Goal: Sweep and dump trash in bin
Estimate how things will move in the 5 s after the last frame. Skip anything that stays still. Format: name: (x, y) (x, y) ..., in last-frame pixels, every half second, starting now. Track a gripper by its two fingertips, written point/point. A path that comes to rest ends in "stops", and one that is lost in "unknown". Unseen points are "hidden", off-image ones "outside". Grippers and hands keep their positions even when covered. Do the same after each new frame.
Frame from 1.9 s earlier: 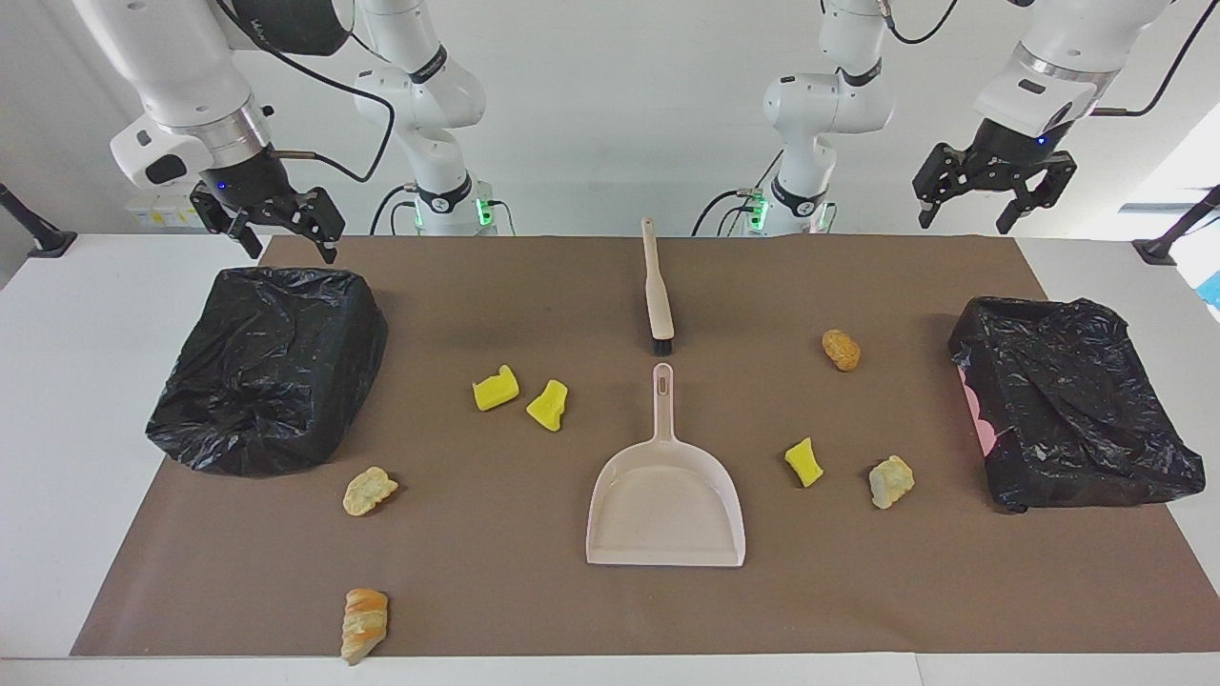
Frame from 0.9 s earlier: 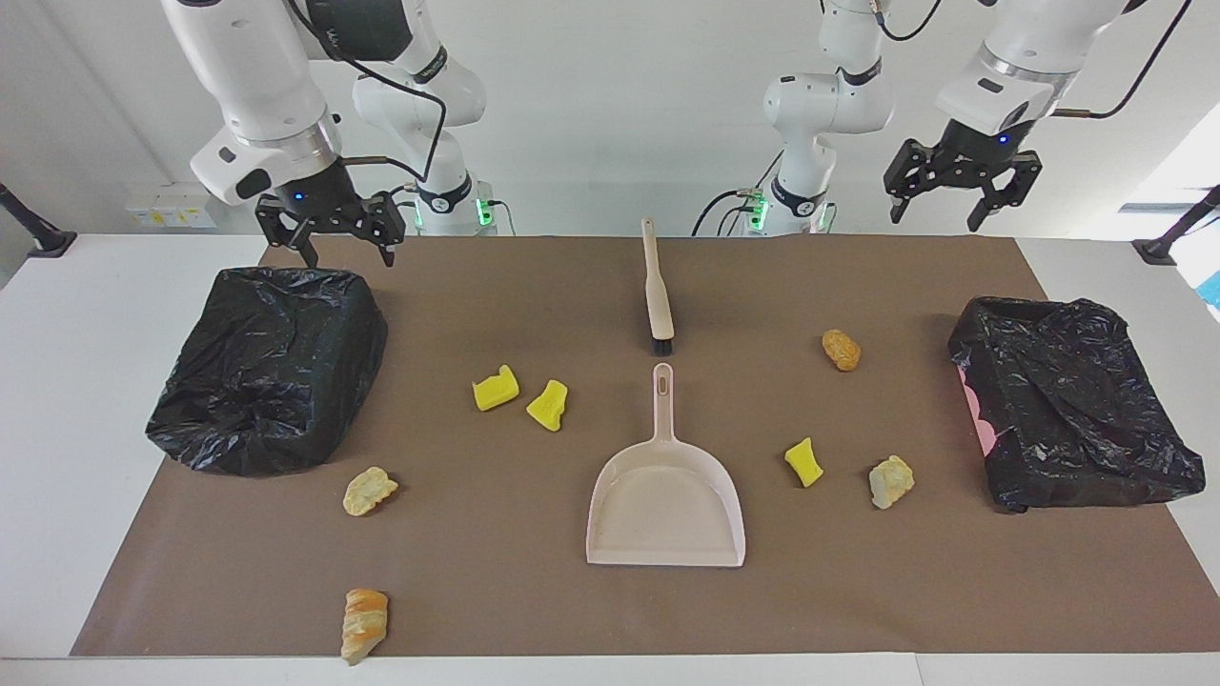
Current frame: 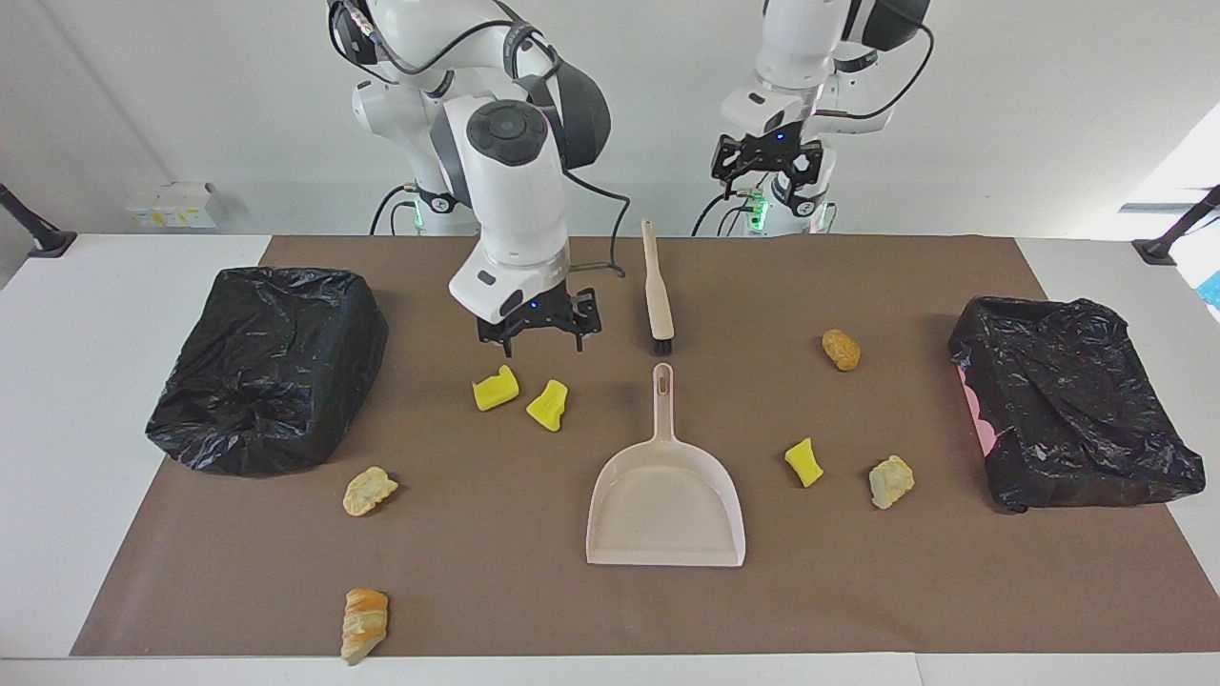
beige dustpan: (663, 495) (663, 495) (663, 495) (663, 496) (664, 498) (664, 503) (655, 503) (639, 474) (623, 434) (616, 412) (617, 404)
beige hand brush: (656, 293) (656, 293) hidden hidden hidden hidden (662, 296) (730, 331) (845, 394) (920, 435) (923, 445)
robot's left gripper: (730, 197)/(786, 201) (663, 223)/(713, 226) (634, 237)/(679, 240) (630, 247)/(667, 249) (638, 250)/(659, 251) (640, 251)/(654, 251) (647, 253)/(660, 253) (710, 279)/(725, 278) (823, 333)/(839, 333) (904, 372)/(921, 372) (908, 380)/(924, 380)
robot's right gripper: (509, 351)/(574, 346) (571, 393)/(631, 392) (615, 407)/(671, 409) (630, 411)/(681, 413) (647, 417)/(666, 418) (638, 423)/(656, 421) (600, 427)/(618, 420) (565, 416)/(578, 403) (553, 415)/(559, 400) (546, 404)/(548, 388) (547, 403)/(547, 387)

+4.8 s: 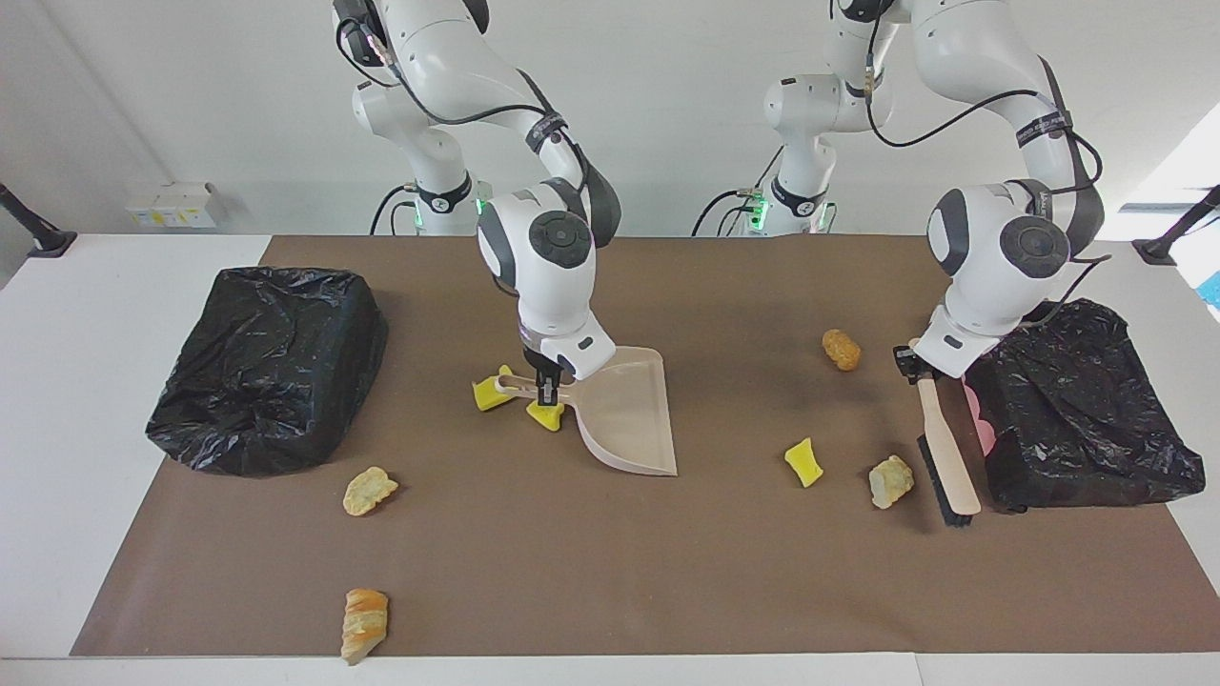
beige dustpan: (614, 406) (620, 402) (623, 400) (635, 400) (635, 400) (635, 399) stops
beige hand brush: (944, 448) (900, 440) (809, 413) (714, 377) (689, 357) (743, 335) (825, 325) (866, 317) (826, 327) (753, 349) (693, 356)
yellow sponge piece: (804, 461) (802, 460) (756, 442) (651, 415) (627, 415) stops
pale bread chunk: (890, 480) (877, 476) (786, 443) (687, 407) (652, 393) (643, 389) (644, 386) (644, 385) (644, 385) (644, 383) (633, 378)
small brown bread roll: (841, 349) (841, 349) (841, 349) (841, 349) (841, 349) (841, 349) (841, 349) (841, 349) (816, 357) (742, 389) (675, 400)
robot's left gripper: (913, 381)/(929, 380) (881, 376)/(897, 376) (804, 352)/(819, 355) (717, 322)/(731, 326) (680, 301)/(694, 304) (720, 270)/(734, 269) (797, 270)/(810, 263) (816, 266)/(828, 258) (782, 289)/(793, 281) (719, 307)/(731, 302) (673, 310)/(686, 311)
robot's right gripper: (545, 404)/(546, 388) (551, 401)/(550, 385) (554, 398)/(555, 382) (564, 397)/(565, 382) stops

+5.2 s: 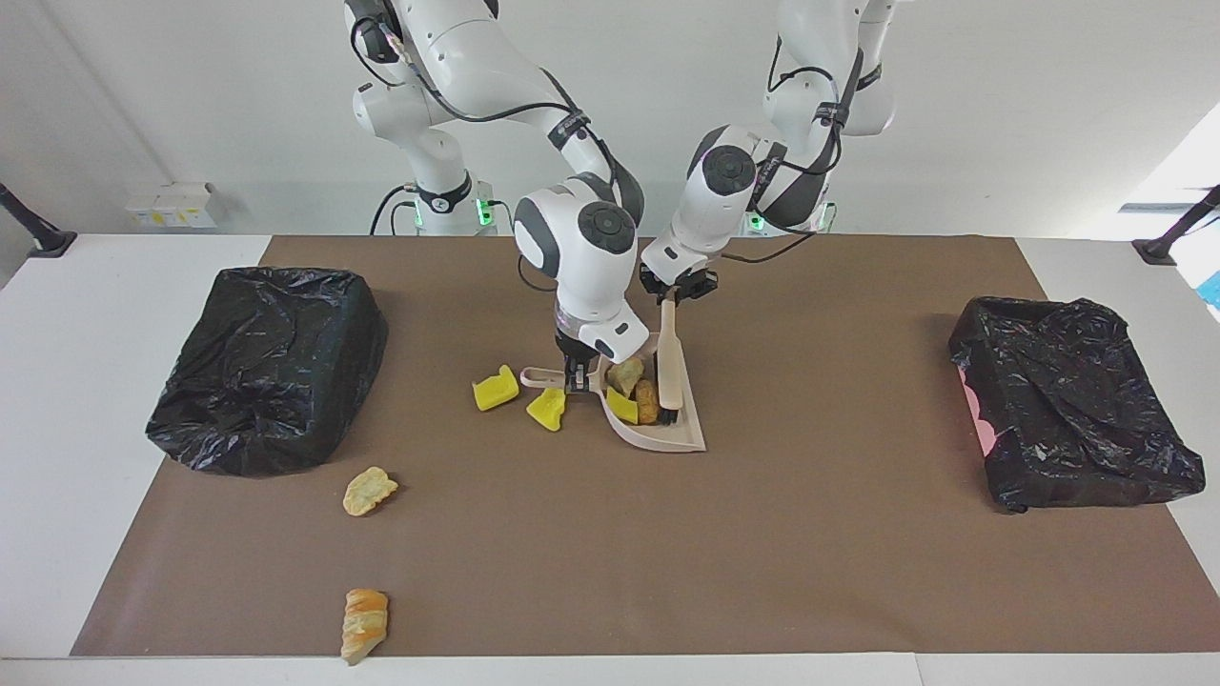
beige dustpan: (640, 391) (621, 393) (583, 389) (501, 382) (389, 370) (299, 354) (244, 334) (202, 316) (168, 293) (153, 273) (149, 256)
beige hand brush: (669, 356) (688, 341) (698, 322) (666, 282) (659, 276) stops
yellow sponge piece: (621, 406) (602, 406) (562, 403) (476, 397) (362, 387) (272, 369) (217, 345) (186, 324) (184, 310) (210, 317) (244, 332)
pale bread chunk: (625, 375) (604, 373) (567, 367) (487, 357) (380, 347) (295, 329) (244, 311) (229, 300) (277, 320) (294, 328) (294, 328)
small brown bread roll: (646, 400) (631, 399) (595, 395) (512, 388) (402, 378) (312, 362) (262, 344) (236, 332) (251, 348) (257, 355) (257, 356)
robot's left gripper: (659, 303)/(673, 305) (689, 292)/(704, 293) (688, 275)/(702, 275) (651, 232)/(664, 231) (643, 230)/(655, 229) (635, 229)/(659, 227) (630, 236)/(673, 236) (682, 271)/(733, 274) (816, 259)/(881, 265) (895, 217)/(968, 225) (908, 221)/(983, 231)
robot's right gripper: (570, 393)/(570, 378) (553, 395)/(553, 380) (508, 388)/(510, 371) (408, 381)/(411, 363) (291, 370)/(297, 352) (197, 350)/(204, 332) (137, 318)/(145, 300) (94, 278)/(104, 262) (70, 252)/(81, 236) (73, 233)/(84, 217) (48, 196)/(61, 182)

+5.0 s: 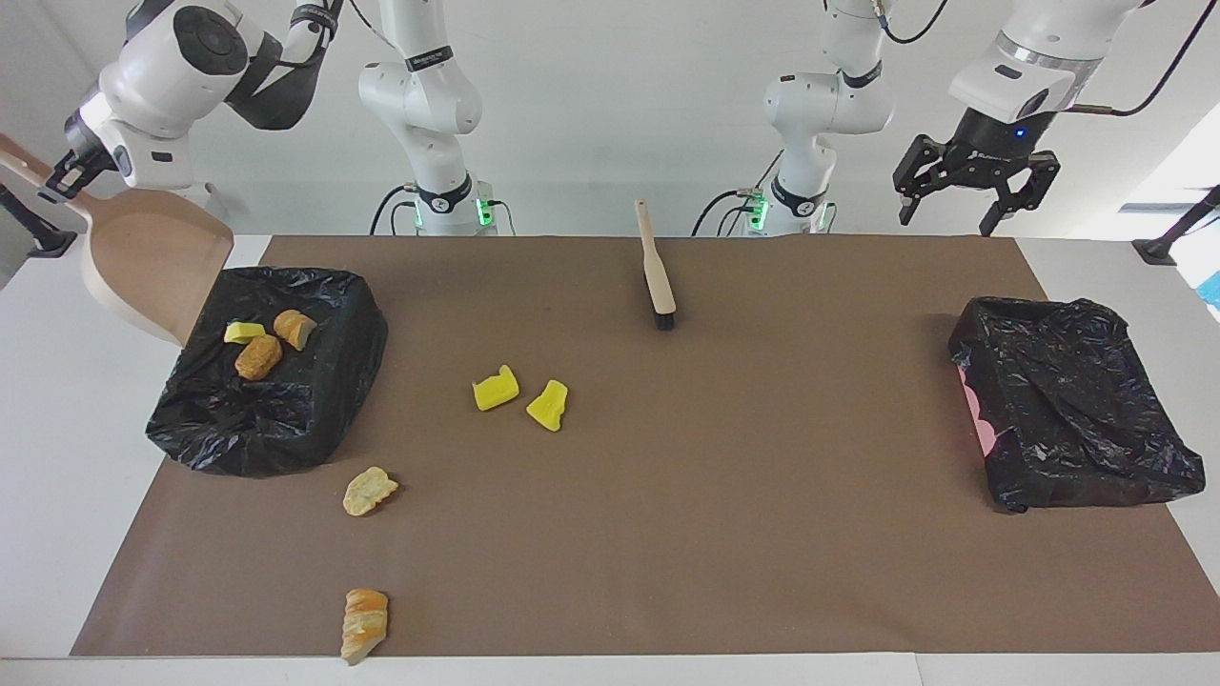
beige dustpan: (147, 255) (243, 275) (342, 302) (435, 344) (514, 390) (582, 417) (625, 435) (656, 449) stops
yellow sponge piece: (244, 332) hidden (263, 314) stops
robot's left gripper: (908, 221)/(983, 231) (910, 216)/(985, 226) (915, 213)/(989, 222) (919, 213)/(993, 221) (920, 213)/(995, 221) (920, 213)/(995, 221) (920, 213)/(995, 221) (920, 213)/(995, 221) (920, 212)/(994, 220) (904, 216)/(977, 225) (774, 284)/(838, 293)
robot's right gripper: (47, 196)/(60, 182) (149, 232)/(160, 217) (251, 268)/(260, 254) (357, 309)/(367, 295) (451, 337)/(465, 327) (543, 344)/(560, 338) (623, 371)/(641, 371) (637, 378)/(675, 378) (622, 329)/(673, 328) (639, 272)/(686, 266) (630, 241)/(673, 235)

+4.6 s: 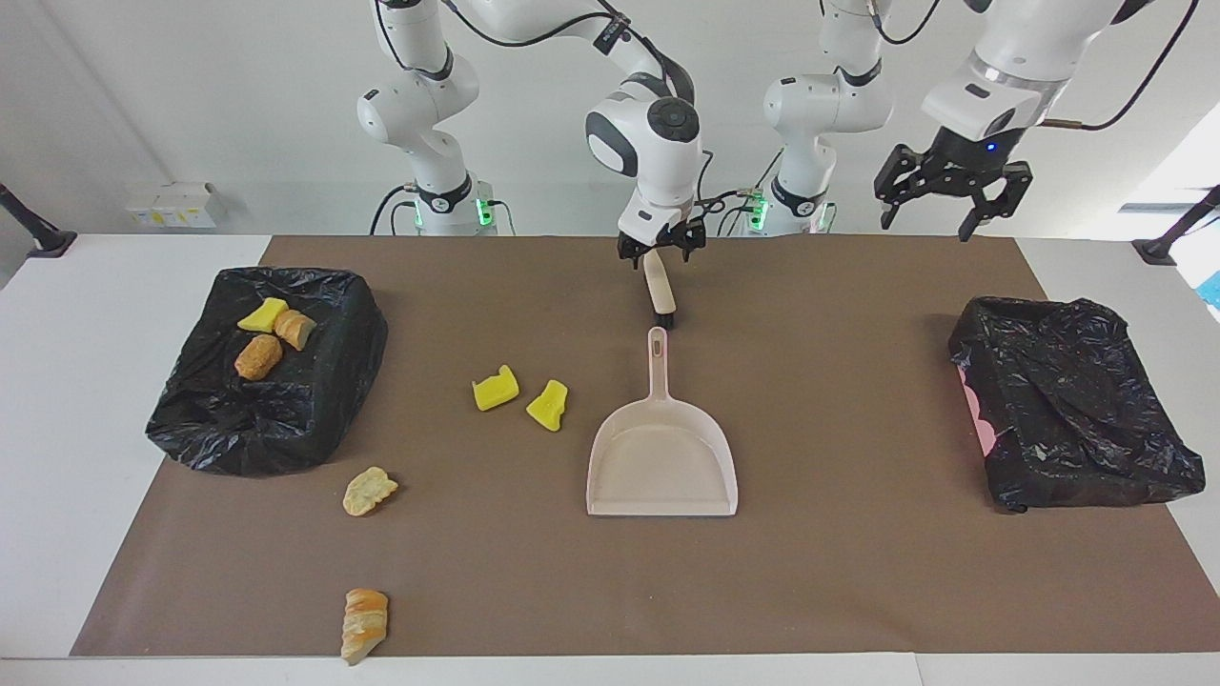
beige dustpan: (661, 452) (661, 452) (661, 452) (661, 452) (661, 452) (661, 452) (658, 452) (661, 441) (675, 413) (676, 394) (667, 381)
beige hand brush: (656, 272) (656, 272) (656, 272) hidden (601, 290) (542, 318) (483, 375) (422, 456) (373, 541) (328, 600) (349, 583)
robot's left gripper: (888, 226)/(961, 236) (751, 293)/(813, 302) (666, 337)/(722, 343) (635, 357)/(688, 363) (632, 364)/(682, 368) (641, 368)/(674, 370) (649, 370)/(667, 371) (668, 365)/(685, 368) (722, 337)/(736, 345) (744, 338)/(753, 351) (737, 337)/(745, 350)
robot's right gripper: (637, 266)/(683, 260) (630, 237)/(673, 231) (633, 237)/(662, 234) (637, 241)/(649, 240) (597, 246)/(609, 247) (540, 263)/(554, 264) (481, 319)/(496, 318) (408, 395)/(425, 394) (338, 480)/(356, 476) (273, 552)/(291, 545) (284, 543)/(300, 536)

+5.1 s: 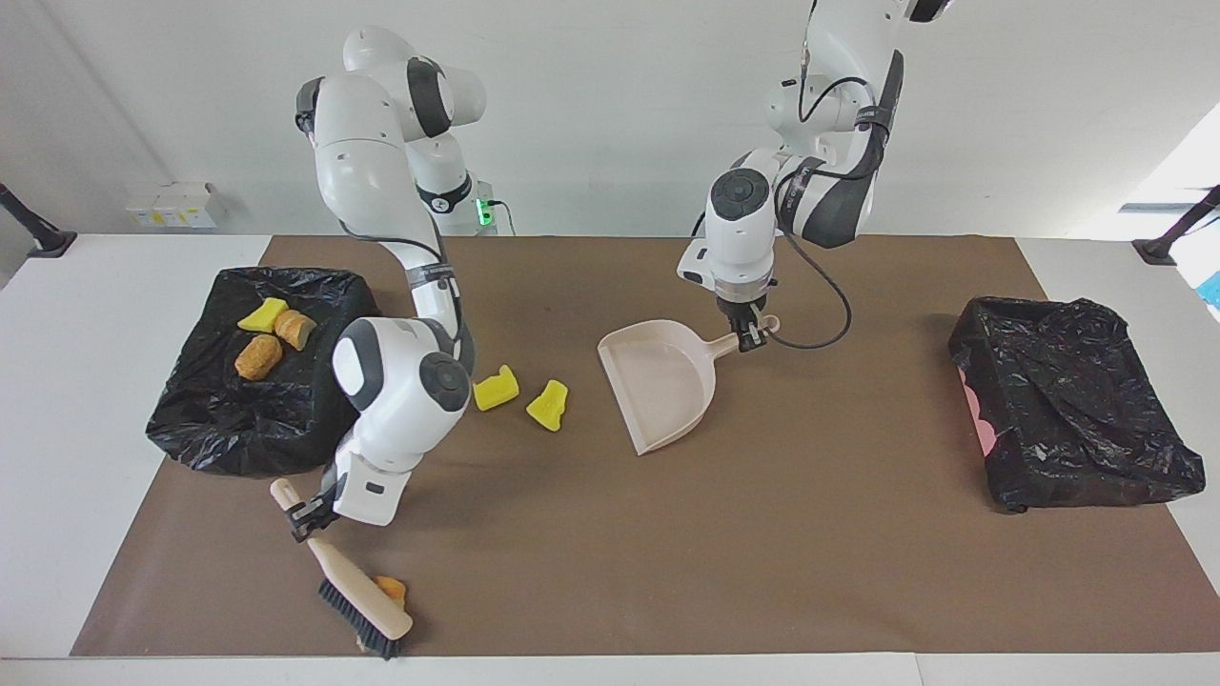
beige hand brush: (353, 579) (410, 515) (480, 424) (477, 399) (385, 453) (346, 470) (410, 448) (483, 401) (468, 394) (491, 389) (579, 366)
striped croissant: (381, 610) (439, 538) (511, 448) (532, 415) (532, 415) (532, 415) (533, 415) (555, 406) (559, 404) (559, 404) (642, 381)
flat pale bread piece: hidden (368, 490) (368, 490) (368, 490) (368, 489) (366, 486) (408, 467) (506, 416) (522, 408) (522, 408) (608, 385)
yellow sponge piece: (496, 389) (496, 389) (496, 389) (496, 389) (496, 389) (496, 389) (497, 388) (514, 374) (517, 372) (518, 372) (597, 354)
yellow sponge piece: (547, 404) (547, 404) (547, 404) (564, 391) (564, 391) (564, 391) (566, 390) (594, 381) (599, 379) (599, 379) (681, 366)
robot's right gripper: (296, 537)/(311, 530) (356, 478)/(369, 469) (434, 389)/(446, 380) (427, 360)/(440, 353) (348, 401)/(365, 397) (340, 405)/(356, 406) (400, 385)/(415, 385) (477, 341)/(491, 339) (424, 343)/(439, 342) (476, 338)/(490, 337) (561, 320)/(574, 317)

